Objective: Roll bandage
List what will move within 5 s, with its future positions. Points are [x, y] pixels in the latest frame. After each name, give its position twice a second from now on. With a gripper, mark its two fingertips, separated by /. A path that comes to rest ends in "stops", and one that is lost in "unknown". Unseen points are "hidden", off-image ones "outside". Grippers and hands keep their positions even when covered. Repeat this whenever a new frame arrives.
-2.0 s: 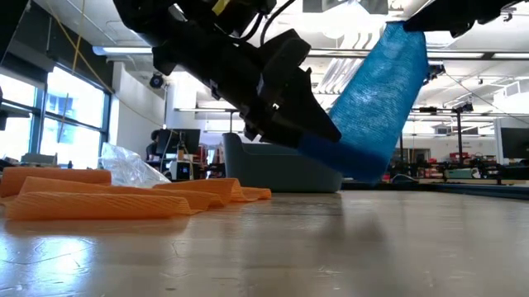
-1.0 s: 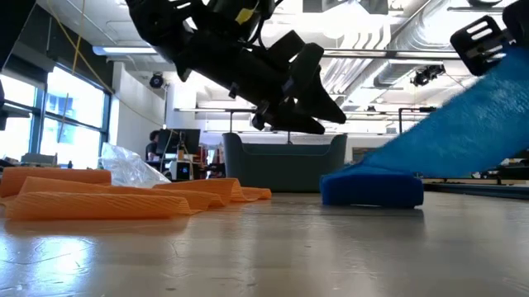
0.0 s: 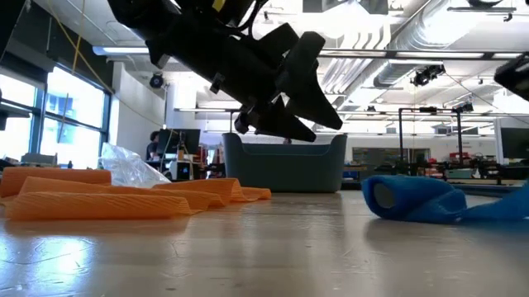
blue bandage roll: [436, 200] [441, 195] [445, 189] [444, 180] [438, 180] [430, 202] [438, 208] [413, 184] hidden hidden [492, 163]
robot's left gripper: [314, 136]/[338, 125] [325, 123]/[352, 118] [358, 151]/[398, 138] [378, 202]/[429, 196] [315, 208]/[351, 216] [322, 188]/[365, 188] [373, 166]/[422, 155] [322, 197]/[357, 205] [347, 152]/[384, 155] [382, 118]/[435, 113] [347, 71]/[393, 58]

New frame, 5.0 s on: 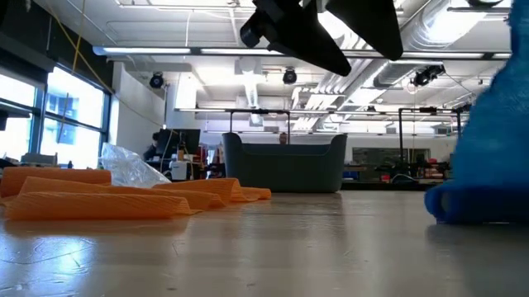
blue bandage roll: [492, 163] [486, 196] [491, 209] [489, 210] [489, 210] [489, 210] [491, 206] [496, 201] [485, 209] [468, 212] [466, 214]
robot's left gripper: [347, 71]/[393, 58] [359, 82]/[410, 65] [361, 88]/[412, 70] [378, 135]/[438, 122] [364, 146]/[423, 134] [363, 148]/[423, 134] [372, 211]/[441, 211] [378, 214]/[449, 214] [371, 218]/[440, 222] [401, 204]/[481, 198] [427, 207]/[524, 197]

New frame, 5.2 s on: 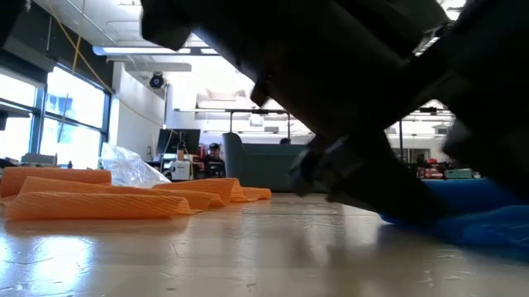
blue bandage roll: [467, 214] [461, 215] [461, 216] [461, 216] [449, 213] [428, 207] [407, 198] [403, 147] [403, 99] [439, 113] [442, 112]
robot's left gripper: [453, 237]/outside [382, 172]/[446, 164] [292, 144]/[312, 155] [333, 211]/[361, 215] [350, 211]/[388, 202] [341, 200]/[375, 200] [284, 161]/[306, 160] [207, 42]/[231, 14] outside outside outside
robot's right gripper: outside [468, 142]/[465, 153] [499, 152]/[485, 163] outside [513, 205]/[497, 213] [485, 208]/[469, 210] [409, 141]/[408, 142] [407, 39]/[407, 39] outside outside [465, 10]/[465, 10]

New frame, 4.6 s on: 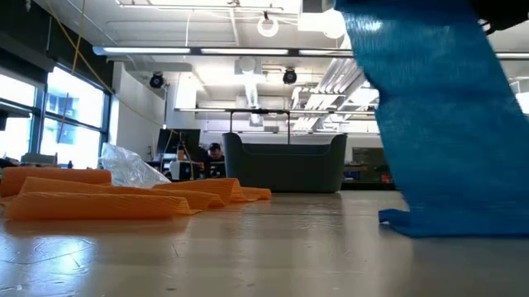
blue bandage roll: [446, 116] [441, 111] [430, 99] [416, 100] [400, 102] [389, 103] [394, 103] [396, 104] [398, 105] [400, 107] [384, 103]
robot's right gripper: [461, 8]/[461, 8] [466, 8]/[466, 8] outside outside outside outside outside outside outside outside [454, 83]/[432, 94]

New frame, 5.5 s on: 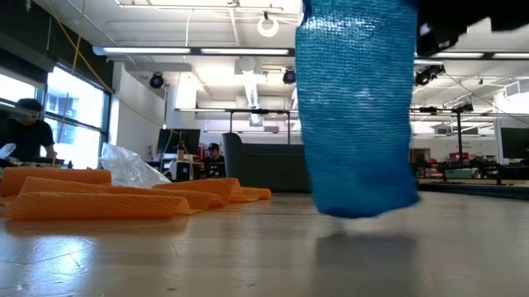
blue bandage roll: [357, 95] [409, 87] [321, 43] [400, 10] hidden [395, 70] [421, 110] [486, 110] [443, 134] [405, 124] [471, 99]
robot's right gripper: outside outside outside outside outside outside [404, 70]/[404, 70] outside [393, 113]/[390, 116] [435, 159]/[417, 163] [462, 74]/[421, 93]

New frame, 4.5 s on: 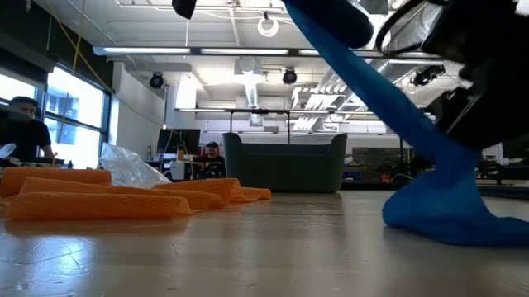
blue bandage roll: [405, 124] [471, 99] [442, 107] [401, 107] [360, 107] [334, 107] [315, 114] [329, 106] [385, 60] [370, 51] [381, 70]
robot's left gripper: outside outside outside outside outside outside outside [291, 26]/[293, 25] [299, 33]/[301, 32] [306, 31]/[307, 30] [355, 85]/[357, 83]
robot's right gripper: [435, 159]/[417, 163] [462, 74]/[421, 93] [417, 28]/[383, 48] [463, 3]/[420, 26] outside [440, 144]/[384, 140] [369, 244]/[353, 232] [512, 211]/[510, 211] outside outside outside

